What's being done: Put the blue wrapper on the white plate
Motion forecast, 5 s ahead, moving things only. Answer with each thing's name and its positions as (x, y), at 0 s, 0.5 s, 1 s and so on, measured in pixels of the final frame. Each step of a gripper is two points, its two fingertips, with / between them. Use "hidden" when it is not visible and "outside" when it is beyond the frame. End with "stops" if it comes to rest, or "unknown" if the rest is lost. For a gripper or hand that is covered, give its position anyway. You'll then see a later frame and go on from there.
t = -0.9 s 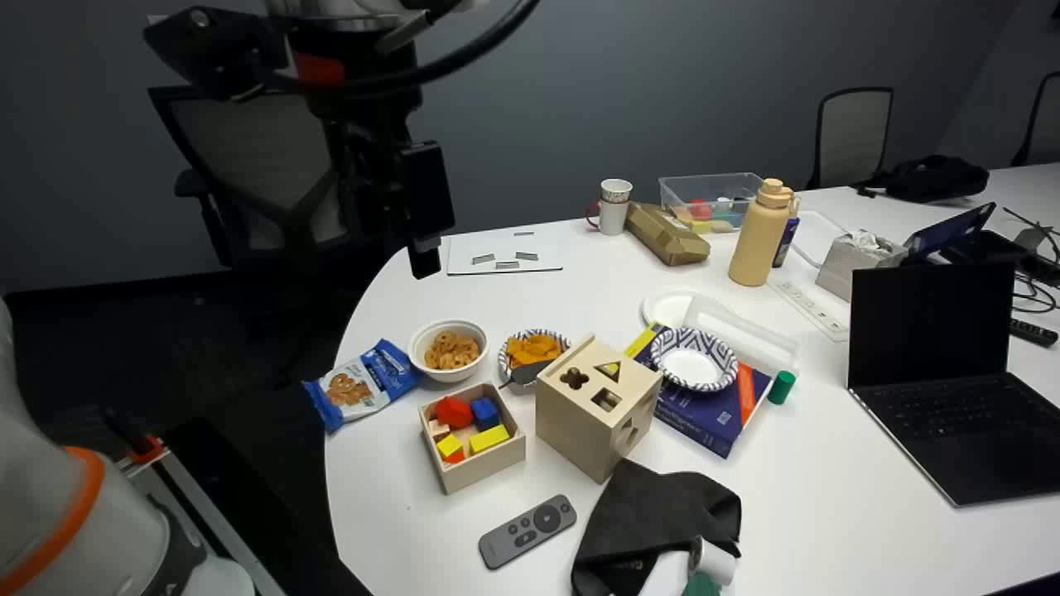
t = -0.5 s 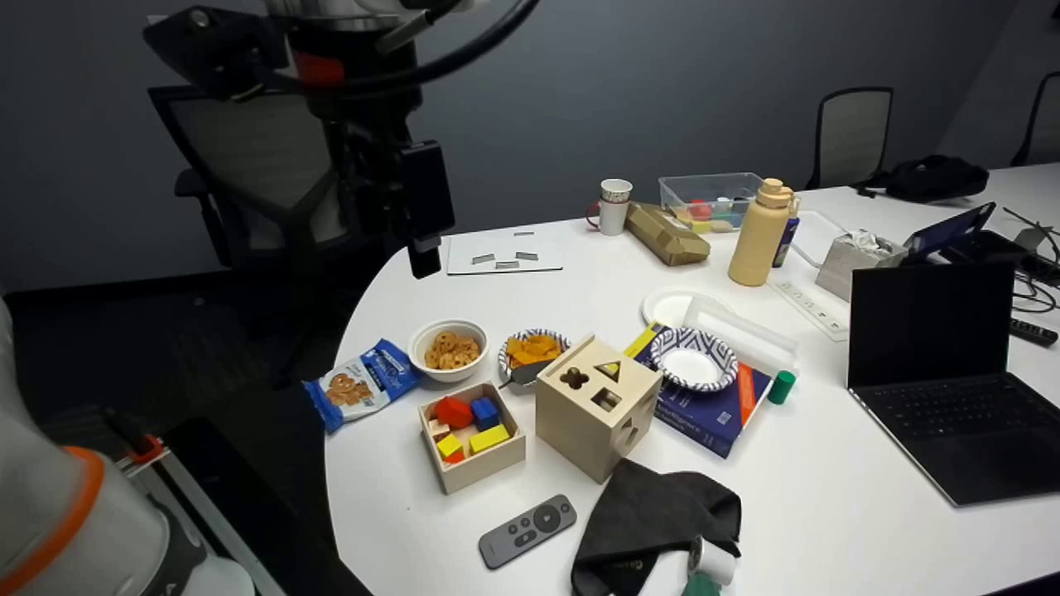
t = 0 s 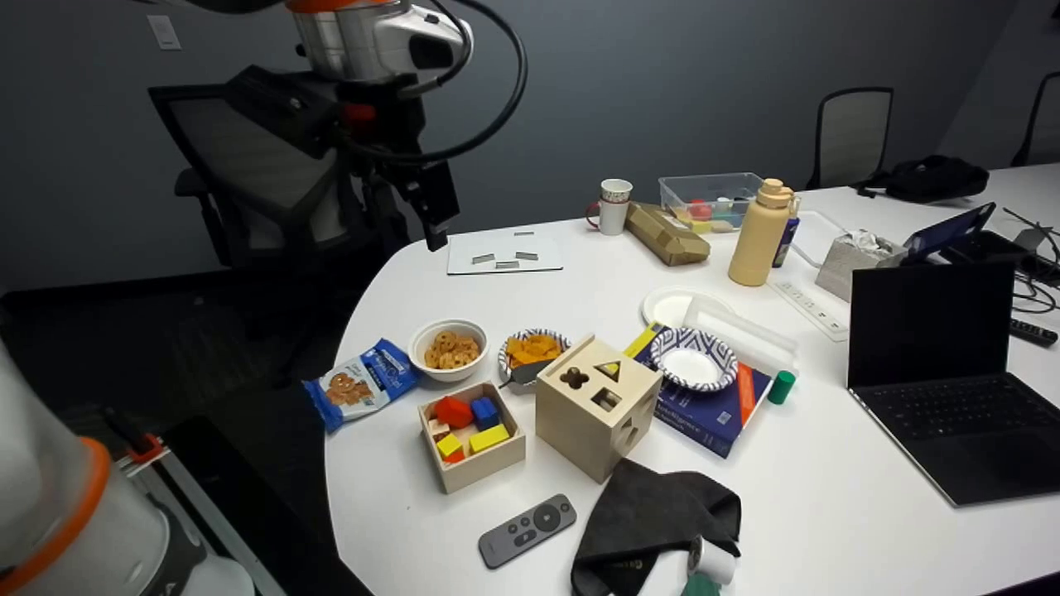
blue snack wrapper: (361, 384) (361, 384) (361, 384) (361, 384) (361, 384) (366, 377) (353, 371) (381, 322) (480, 308) (547, 294) (611, 296)
gripper: (439, 248)/(392, 219) (377, 292)/(338, 264) (325, 372)/(299, 339) (334, 403)/(314, 370) (355, 417)/(339, 387) (361, 402)/(354, 388) (339, 388)/(339, 387) (370, 335)/(369, 335) (469, 327)/(468, 327) (539, 315)/(538, 314) (602, 313)/(601, 313)

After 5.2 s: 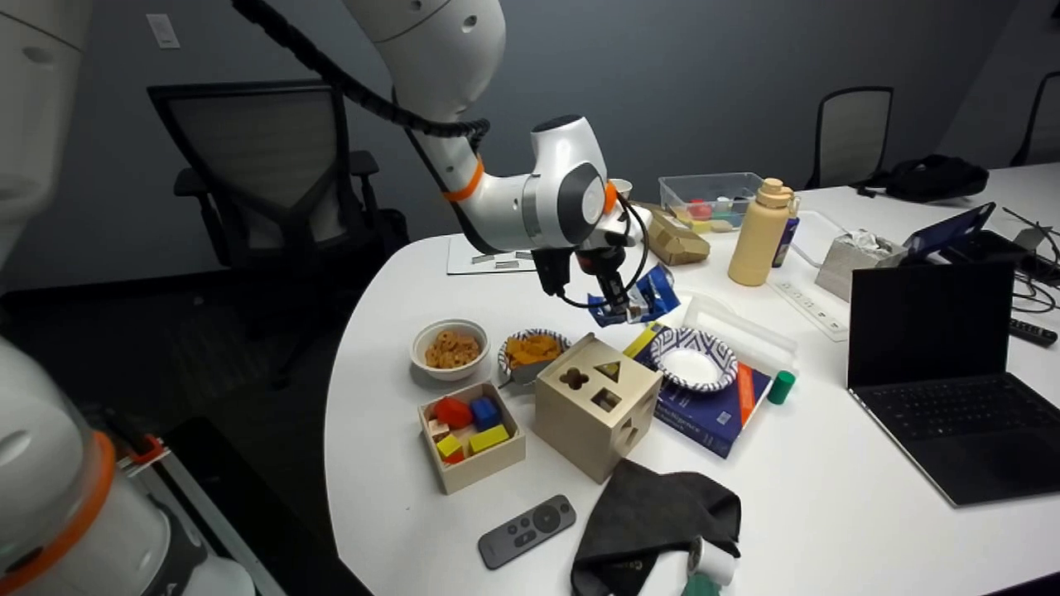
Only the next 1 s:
blue snack wrapper: (636, 300) (663, 303) (690, 307)
gripper: (623, 319)/(622, 318) (658, 334)/(658, 334) (677, 336)/(676, 333)

